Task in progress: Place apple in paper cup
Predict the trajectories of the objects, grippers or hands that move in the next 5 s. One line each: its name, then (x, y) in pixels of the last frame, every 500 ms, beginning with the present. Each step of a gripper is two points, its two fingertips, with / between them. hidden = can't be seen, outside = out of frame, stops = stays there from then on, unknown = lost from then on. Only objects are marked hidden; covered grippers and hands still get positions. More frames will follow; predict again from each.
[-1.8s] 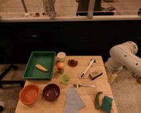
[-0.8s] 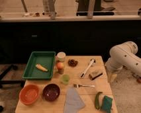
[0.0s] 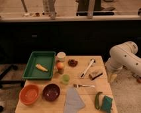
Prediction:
robot's right gripper: (109, 82)/(105, 66) (109, 82)/(105, 66) (109, 82)/(105, 66) (106, 84)/(101, 68) (102, 85)/(96, 69) (97, 85)/(91, 70) (94, 85)/(88, 69) (89, 85)/(83, 70) (88, 85)/(83, 70) (85, 84)/(82, 69) (80, 82)/(78, 67)

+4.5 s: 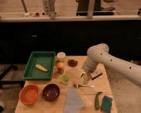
robot's right gripper: (85, 84)/(82, 69) (80, 82)/(78, 67) (74, 80)/(73, 66) (68, 78)/(68, 64) (67, 78)/(67, 64) (67, 78)/(67, 64) (67, 77)/(67, 64) (64, 76)/(64, 63) (61, 74)/(61, 61) (59, 72)/(60, 60) (59, 71)/(60, 59)

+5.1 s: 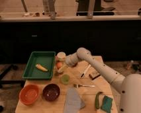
red-yellow apple: (60, 66) (60, 66) (60, 66) (60, 66) (60, 66) (60, 66) (59, 63) (58, 60) (57, 58) (56, 54) (56, 52)
robot's right gripper: (59, 71)/(60, 60) (59, 71)/(61, 60) (60, 69)/(61, 62) (60, 66)/(61, 65) (61, 66)/(61, 65) (60, 66)/(60, 65) (60, 64)/(60, 63) (59, 61)/(59, 60) (57, 58)/(57, 57) (56, 54)/(56, 53) (56, 52)/(56, 51)

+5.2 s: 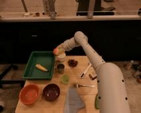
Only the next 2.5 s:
red-yellow apple: (57, 52) (59, 51) (59, 52) (60, 52) stops
robot's right gripper: (57, 51)/(57, 51) (60, 51)/(60, 51) (60, 52)/(60, 51) (60, 52)/(60, 52) (60, 53)/(60, 52) (60, 54)/(61, 51)

